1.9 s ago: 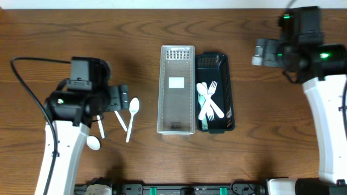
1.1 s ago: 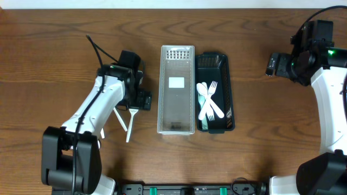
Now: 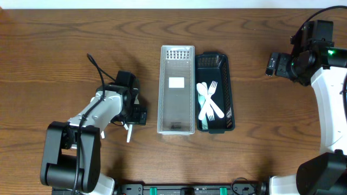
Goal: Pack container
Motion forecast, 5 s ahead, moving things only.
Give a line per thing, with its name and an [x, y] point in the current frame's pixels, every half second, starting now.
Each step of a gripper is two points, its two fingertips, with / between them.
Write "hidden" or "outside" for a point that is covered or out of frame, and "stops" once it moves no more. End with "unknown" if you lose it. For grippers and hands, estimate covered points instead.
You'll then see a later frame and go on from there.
white plastic spoon: [132, 119] [132, 119] [132, 119] [132, 119] [134, 118] [136, 117] [136, 105] [161, 93] [178, 97] [174, 103] [171, 103]
robot's left gripper: [118, 119]/[142, 122] [116, 107]/[140, 111] [122, 110]/[146, 116] [125, 115]/[147, 120] [133, 117]/[140, 119] [136, 117]/[137, 118] [135, 112]/[136, 112] [164, 80]/[165, 80] [179, 97]/[180, 97] [169, 92]/[190, 96] [90, 84]/[120, 73]

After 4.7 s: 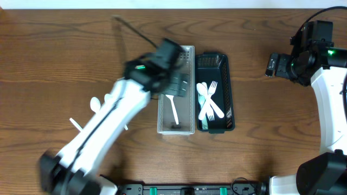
white plastic spoon: [116, 111] [116, 111] [116, 111] [116, 111] [116, 111] [118, 110] [133, 110] [156, 109] [178, 109] [176, 112] [176, 112]
robot's left gripper: [154, 80]/[181, 85] [81, 95]/[105, 78] [103, 112]/[124, 98] [108, 112]/[130, 101] [112, 111]/[125, 105] [118, 109]/[120, 108] [121, 114]/[121, 114] [170, 90]/[171, 90] [179, 106]/[181, 106] [153, 93]/[169, 97] [76, 92]/[97, 83]

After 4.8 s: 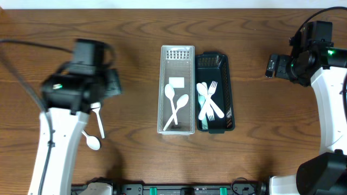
white plastic spoon: [98, 116] [98, 116] [98, 116] [98, 116] [99, 116] [102, 115] [110, 114] [147, 97] [170, 101] [177, 107] [178, 108]
robot's left gripper: [96, 86]/[118, 81] [80, 108]/[98, 98] [88, 117]/[105, 108] [93, 118]/[111, 110] [98, 116]/[109, 111] [102, 115]/[105, 114] [106, 119]/[107, 119] [149, 89]/[149, 89] [179, 99]/[179, 99] [168, 102]/[181, 104] [110, 85]/[126, 80]
robot's right gripper: [268, 69]/[296, 76] [268, 70]/[296, 77] [267, 73]/[295, 80] stops

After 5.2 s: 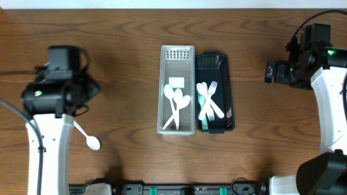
white plastic spoon: [86, 134] [86, 134] [86, 134] [86, 134] [87, 133] [91, 131] [104, 121] [136, 106] [164, 110] [176, 111] [176, 112]
robot's left gripper: [71, 99]/[91, 84] [71, 140]/[85, 117] [79, 144]/[93, 122] [80, 137]/[91, 119] [85, 132]/[89, 125] [87, 130]/[88, 129] [101, 117]/[101, 116] [165, 86]/[166, 86] [178, 102]/[179, 102] [162, 81]/[181, 85] [90, 54]/[120, 47]
robot's right gripper: [266, 76]/[294, 81] [265, 78]/[294, 83] [265, 80]/[294, 85] [265, 80]/[294, 86] [265, 81]/[294, 86] [265, 81]/[294, 86] [265, 81]/[294, 86] [265, 81]/[294, 86] [265, 81]/[294, 86] [265, 77]/[294, 82] [246, 36]/[275, 36]

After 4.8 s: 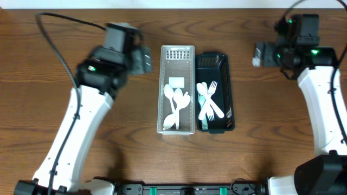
robot's left gripper: [113, 58]/[144, 55] [76, 55]/[105, 46] [69, 83]/[100, 72] [76, 124]/[104, 114] [78, 124]/[106, 115] [78, 124]/[106, 115] [78, 124]/[106, 115] [78, 124]/[106, 115] [78, 124]/[106, 115] [79, 130]/[108, 121] [83, 118]/[114, 115]
robot's right gripper: [254, 52]/[283, 54] [250, 39]/[279, 39] [259, 58]/[290, 59] [257, 108]/[287, 110] [253, 120]/[281, 122] [253, 126]/[281, 127] [259, 116]/[291, 116] [255, 109]/[285, 108] stops

